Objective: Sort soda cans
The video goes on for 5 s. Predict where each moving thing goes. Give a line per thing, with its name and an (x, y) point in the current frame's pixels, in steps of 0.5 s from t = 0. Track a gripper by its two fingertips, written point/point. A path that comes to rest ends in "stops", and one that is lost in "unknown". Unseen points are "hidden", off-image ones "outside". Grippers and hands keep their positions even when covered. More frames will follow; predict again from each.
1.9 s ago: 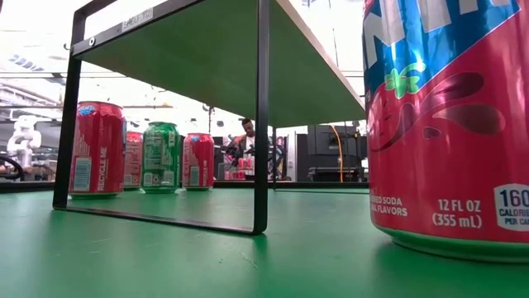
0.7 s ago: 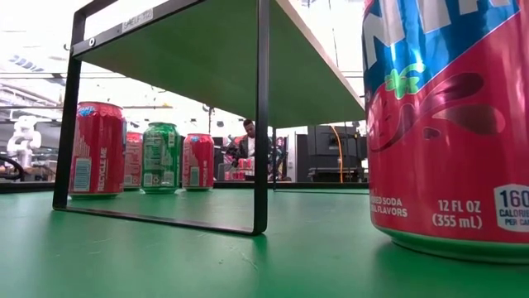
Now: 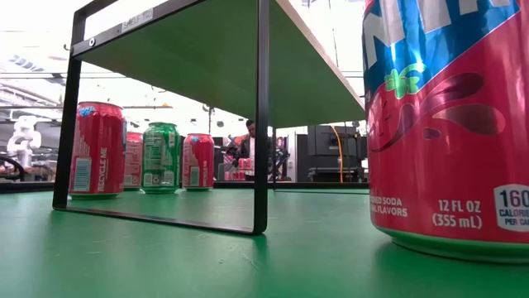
blue and silver Red Bull can: hidden hidden hidden hidden (346, 2) hidden hidden (340, 5) (338, 15) (331, 35) (328, 38)

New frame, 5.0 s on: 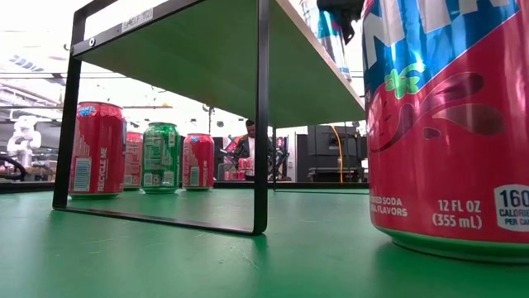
right gripper: (318, 4)/(334, 26) (317, 5)/(333, 28) (316, 6)/(332, 29) (323, 6)/(333, 30) (344, 5)/(331, 30) outside outside outside outside outside outside

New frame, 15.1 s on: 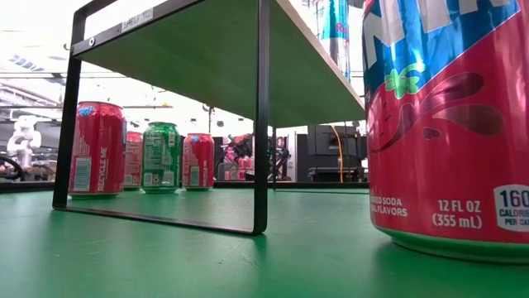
red Fanta can: (360, 2) hidden hidden hidden hidden hidden hidden hidden (362, 21) (360, 49) (358, 63)
slim silver can: hidden hidden hidden hidden (307, 0) (304, 0) (301, 1) (303, 8) (304, 12) stops
right gripper: outside outside outside outside outside outside outside outside outside (348, 15)/(357, 38) (347, 30)/(355, 51)

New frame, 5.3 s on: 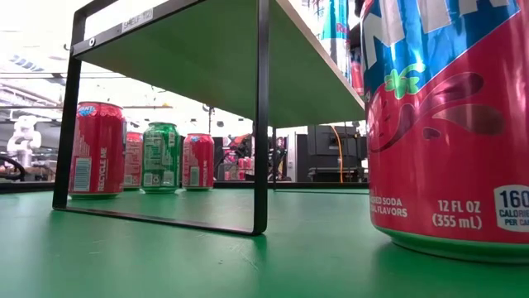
right gripper: (345, 40)/(354, 60) (345, 41)/(353, 61) (344, 45)/(352, 63) (346, 38)/(353, 59) (349, 28)/(355, 54) outside outside outside outside outside outside
left gripper: outside outside outside outside outside outside outside outside (142, 48)/(172, 40) (130, 52)/(161, 44) (120, 56)/(152, 48)

